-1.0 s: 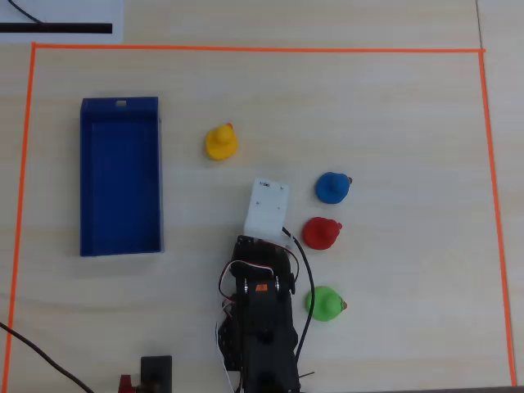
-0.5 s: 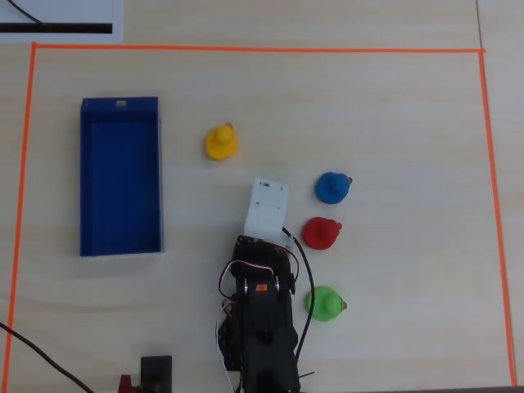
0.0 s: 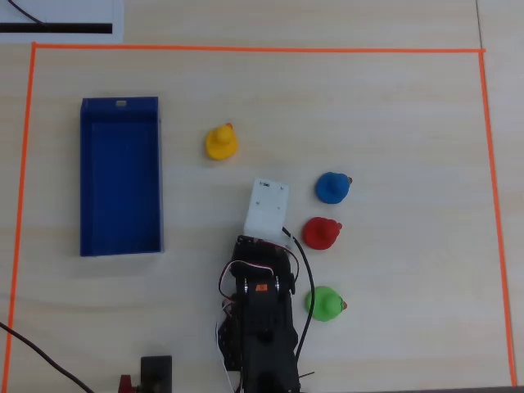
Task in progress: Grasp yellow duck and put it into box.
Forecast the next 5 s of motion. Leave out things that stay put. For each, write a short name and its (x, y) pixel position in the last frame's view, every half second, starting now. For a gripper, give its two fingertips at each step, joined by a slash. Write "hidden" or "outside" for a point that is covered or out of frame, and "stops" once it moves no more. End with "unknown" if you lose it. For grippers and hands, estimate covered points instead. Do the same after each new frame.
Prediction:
yellow rubber duck: (221, 142) (221, 142) (221, 142) (221, 142) (221, 142) (221, 142) (228, 141) hidden hidden hidden (133, 179)
gripper: (256, 243)/(256, 243) (256, 243)/(256, 243) (256, 242)/(256, 242) (245, 205)/(217, 198) (233, 151)/(191, 135) (244, 143)/(206, 125) (236, 145)/(226, 140) (208, 146)/(202, 143) (147, 186)/(141, 183) (128, 193)/(121, 191) (148, 177)/(109, 167)

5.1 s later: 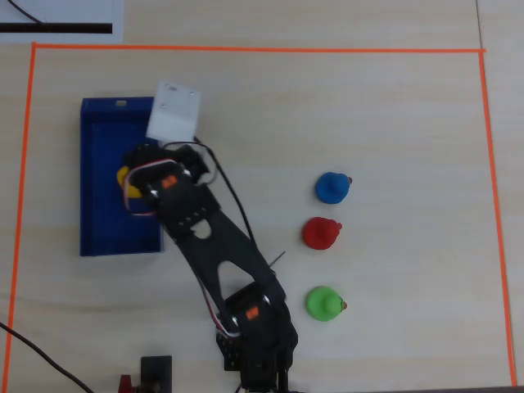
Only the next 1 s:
gripper: (168, 161)/(143, 153) (263, 209)/(263, 209) (260, 242)/(260, 242)

